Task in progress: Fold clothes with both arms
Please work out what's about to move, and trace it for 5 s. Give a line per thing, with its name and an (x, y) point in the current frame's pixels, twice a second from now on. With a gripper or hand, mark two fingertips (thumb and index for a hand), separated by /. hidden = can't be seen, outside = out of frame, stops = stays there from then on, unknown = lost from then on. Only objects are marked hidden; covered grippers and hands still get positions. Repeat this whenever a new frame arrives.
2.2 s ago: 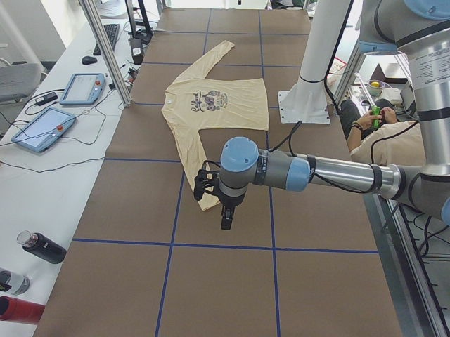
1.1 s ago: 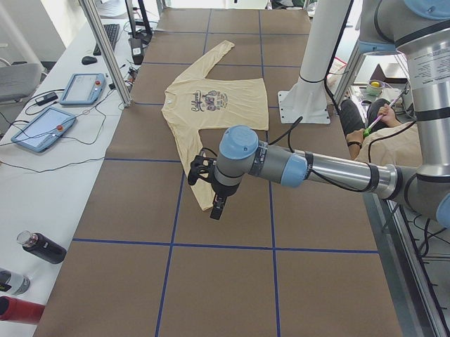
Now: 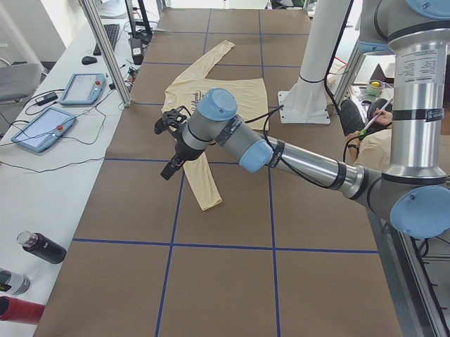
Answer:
hand on the left: (359, 132)/(364, 136) (356, 136)/(360, 137) outside outside outside outside outside outside outside (366, 129)/(371, 130) (366, 128)/(371, 130)
robot's right gripper: (223, 0)/outside (220, 6)/(217, 1) (218, 15)/(217, 10) (219, 29)/(218, 23) (221, 37)/(221, 32) (223, 41)/(222, 36) (224, 43)/(224, 39) (226, 44)/(225, 40) (225, 43)/(225, 42) (222, 42)/(222, 42) (205, 45)/(205, 45)

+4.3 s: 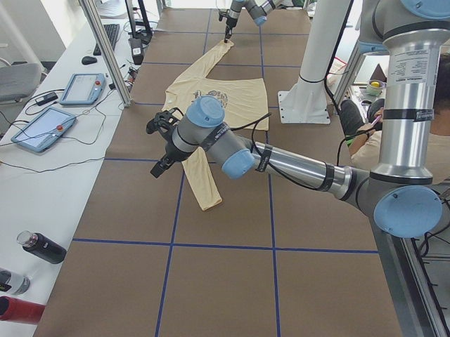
hand on the left: (366, 129)/(371, 131) (366, 129)/(371, 130) (366, 128)/(371, 130) (363, 126)/(367, 127) (354, 118)/(351, 117) stops
robot's left gripper: (156, 175)/(174, 159) (156, 176)/(174, 159) (156, 177)/(174, 161) (156, 178)/(174, 161) (156, 179)/(173, 162) (156, 179)/(173, 163) (156, 180)/(173, 163) (163, 177)/(179, 161) (173, 182)/(184, 165) (181, 203)/(190, 186) (192, 215)/(198, 198)
robot's right gripper: (224, 42)/(224, 42) (214, 43)/(214, 43) (196, 49)/(196, 49) (188, 74)/(188, 74) (186, 98)/(186, 98) (188, 110)/(188, 110) (186, 113)/(188, 108) (180, 101)/(184, 91) (183, 74)/(185, 64) (200, 43)/(199, 35) (213, 32)/(210, 24)

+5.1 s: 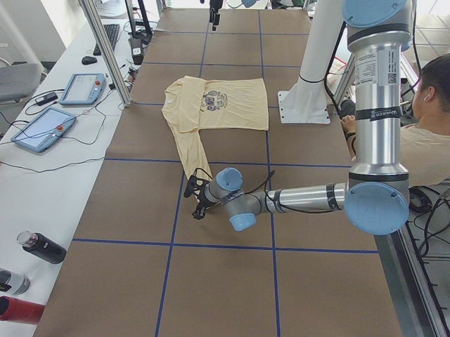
yellow long-sleeved shirt: (210, 115) (210, 115) (210, 115) (210, 115) (210, 115) (210, 115) (210, 114) (210, 112) (211, 109) (212, 107) (212, 106)
robot's left gripper: (194, 215)/(199, 199) (197, 214)/(201, 201) (199, 213)/(203, 201) (200, 210)/(204, 201) (201, 210)/(204, 201) (202, 208)/(204, 203) (205, 195)/(205, 195) (190, 157)/(190, 157) (181, 107)/(182, 107) (181, 78)/(181, 78) (187, 67)/(187, 67)

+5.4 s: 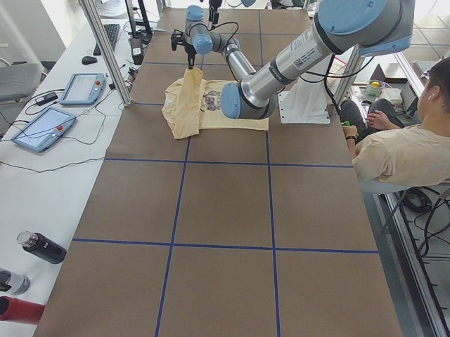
robot's left gripper: (192, 70)/(192, 70) (195, 71)/(194, 71) (196, 68)/(194, 62) (200, 68)/(198, 54) (207, 89)/(208, 75) (216, 115)/(220, 101) (232, 135)/(234, 119) (255, 131)/(255, 116) (268, 129)/(267, 117) (269, 127)/(268, 117) (267, 129)/(266, 121)
robot's right gripper: (212, 29)/(210, 22) (212, 29)/(210, 22) (212, 30)/(210, 22) (212, 30)/(210, 22) (214, 35)/(214, 28) (228, 49)/(228, 42) (243, 58)/(244, 50) (247, 60)/(248, 52) (250, 60)/(250, 54) stops

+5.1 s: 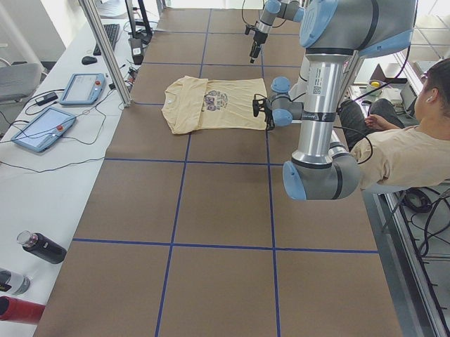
hand on the right: (371, 115)/(365, 119) (372, 116)/(366, 119) (372, 116)/(366, 119) (372, 116)/(367, 120) (373, 117)/(367, 120) (374, 117)/(368, 120) (376, 116)/(370, 121) (379, 115)/(372, 121) stops
robot's left gripper: (267, 130)/(266, 121) (266, 130)/(265, 123) (266, 128)/(265, 125) (264, 129)/(264, 127) (265, 130)/(265, 128) (266, 130)/(265, 127) (264, 127)/(264, 127) (262, 122)/(262, 122) stops
robot's right gripper: (251, 63)/(251, 57) (251, 63)/(250, 57) (251, 63)/(251, 57) (251, 63)/(251, 57) (251, 63)/(250, 57) (251, 63)/(250, 57) (251, 64)/(250, 57) (252, 72)/(252, 66) (256, 79)/(256, 72) (259, 80)/(258, 76) (260, 81)/(260, 77)

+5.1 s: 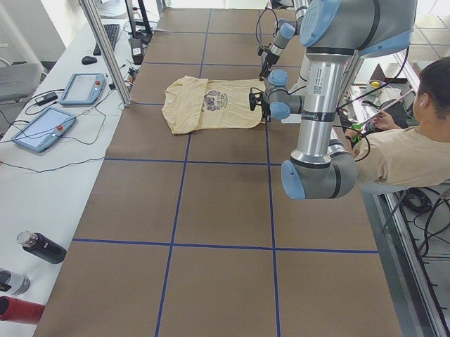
yellow long-sleeved shirt: (214, 104) (214, 104) (214, 104) (214, 104) (218, 103) (227, 100) (236, 97) (231, 101) (225, 101) (223, 103) (221, 104)
robot's left gripper: (262, 120)/(262, 120) (262, 120)/(262, 120) (262, 120)/(262, 120) (262, 120)/(262, 119) (262, 115)/(262, 115) (269, 97)/(269, 97) (282, 84)/(282, 84) (263, 95)/(263, 95) (232, 98)/(232, 98) (215, 100)/(215, 100) (203, 116)/(203, 116)
robot's right gripper: (260, 81)/(260, 77) (261, 81)/(261, 77) (262, 81)/(261, 78) (261, 80)/(261, 79) (261, 77)/(261, 77) (266, 61)/(266, 61) (280, 44)/(280, 44) (262, 52)/(262, 52) (238, 53)/(238, 52) (221, 53)/(221, 53) (211, 63)/(212, 63)

